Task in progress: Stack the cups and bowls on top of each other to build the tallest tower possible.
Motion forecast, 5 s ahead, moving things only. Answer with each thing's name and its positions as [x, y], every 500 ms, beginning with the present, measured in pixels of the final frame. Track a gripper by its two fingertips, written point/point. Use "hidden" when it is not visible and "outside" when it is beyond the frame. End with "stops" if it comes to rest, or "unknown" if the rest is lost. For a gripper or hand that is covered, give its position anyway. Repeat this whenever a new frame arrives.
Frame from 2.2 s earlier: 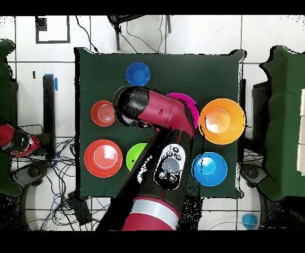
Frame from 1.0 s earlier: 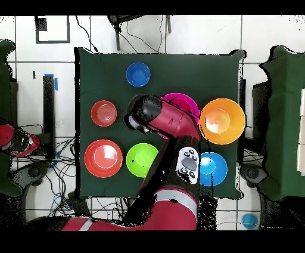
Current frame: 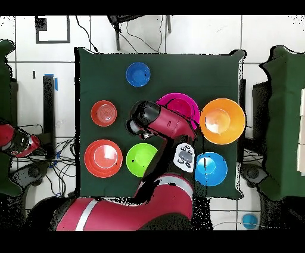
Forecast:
gripper: [141, 128]/[145, 135] [140, 130]/[145, 137] [139, 132]/[143, 139] [135, 134]/[140, 142] [135, 141]/[140, 149] [136, 141]/[141, 149] [137, 135]/[142, 142] [136, 135]/[140, 142] [137, 135]/[141, 143] [140, 142]/[144, 149] [142, 145]/[144, 149]

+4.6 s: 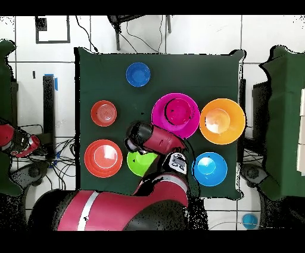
lime green bowl: [144, 160] [146, 162] [146, 163] [154, 163] [153, 166] [161, 160] [169, 151] [173, 138] [174, 122] [176, 116] [176, 116]
gripper: [140, 143]/[145, 150] [142, 147]/[143, 148] [143, 147]/[143, 147] [143, 151]/[143, 151] [142, 153]/[142, 153] [149, 150]/[149, 150] [160, 139]/[160, 139] [163, 126]/[163, 126] [166, 109]/[166, 109] [167, 104]/[167, 104] [167, 103]/[167, 103]

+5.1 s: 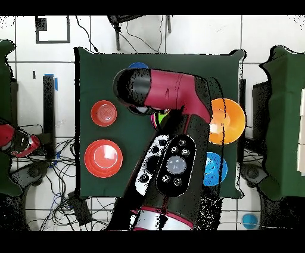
lime green bowl: [176, 116] [177, 118] [175, 119] [173, 120] [171, 123] [170, 126] [170, 127] [171, 126] [173, 124] [174, 120] [167, 115]
gripper: [167, 103]/[167, 103] [167, 103]/[167, 103] [165, 106]/[165, 106] [163, 108]/[163, 108] [163, 112]/[163, 112] [162, 114]/[162, 114] [162, 115]/[162, 115] [161, 116]/[161, 116] [164, 114]/[164, 114] [165, 111]/[165, 111] [159, 104]/[159, 104]

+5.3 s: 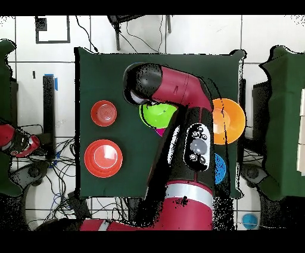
lime green bowl: [159, 108] [150, 103] [144, 105] [138, 107] [135, 112] [137, 116] [140, 115] [140, 114] [140, 110] [138, 108] [137, 107]
gripper: [149, 94]/[149, 94] [140, 89]/[140, 89] [137, 91]/[137, 91] [126, 94]/[126, 94] [125, 98]/[125, 98] [128, 104]/[128, 104] [130, 106]/[130, 106] [131, 100]/[131, 100] [130, 96]/[133, 99] [125, 87]/[132, 93] [123, 85]/[130, 92]

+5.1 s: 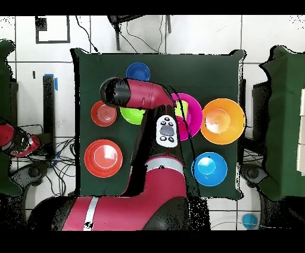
gripper: [123, 84]/[130, 90] [132, 84]/[140, 91] [152, 85]/[159, 93] [176, 89]/[182, 97] [176, 92]/[182, 100] [173, 94]/[179, 102] [172, 93]/[178, 101] [173, 96]/[179, 103] [176, 99]/[183, 106] stops

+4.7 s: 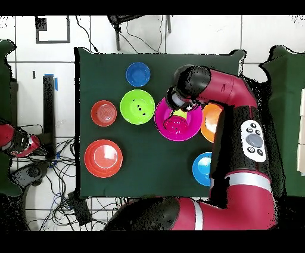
gripper: [177, 100]/[184, 107] [175, 101]/[182, 108] [172, 104]/[179, 110] [170, 109]/[177, 115] [170, 111]/[177, 117] [167, 109]/[174, 116] [160, 112]/[167, 118] [163, 113]/[170, 119] [173, 113]/[180, 119] [177, 114]/[185, 120] [178, 116]/[185, 122]

